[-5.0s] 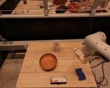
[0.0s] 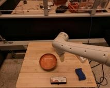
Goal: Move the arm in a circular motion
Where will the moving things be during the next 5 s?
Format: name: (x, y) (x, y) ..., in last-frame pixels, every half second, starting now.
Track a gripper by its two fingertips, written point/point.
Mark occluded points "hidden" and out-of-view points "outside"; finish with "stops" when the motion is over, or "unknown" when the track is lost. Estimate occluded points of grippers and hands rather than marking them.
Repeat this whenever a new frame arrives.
white robot gripper with tan fingers: (62, 61)/(59, 50) (63, 61)/(59, 50) (63, 61)/(59, 50) (63, 61)/(60, 50) (64, 61)/(60, 50) (64, 61)/(61, 50) (65, 61)/(61, 50) (65, 61)/(61, 50) (65, 61)/(62, 50) stops

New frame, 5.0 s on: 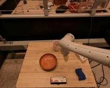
white robot gripper with tan fingers: (66, 61)/(62, 50) (67, 61)/(63, 50) (67, 61)/(63, 50) (68, 61)/(63, 50) (68, 61)/(64, 50) (69, 61)/(64, 50) (69, 61)/(64, 50) (70, 61)/(65, 50) (71, 61)/(65, 50) (71, 61)/(65, 50) (72, 61)/(66, 50)

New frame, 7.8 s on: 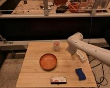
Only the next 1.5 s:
white robot gripper with tan fingers: (73, 60)/(67, 49) (82, 63)/(75, 51) (91, 65)/(83, 53) (96, 67)/(88, 54)

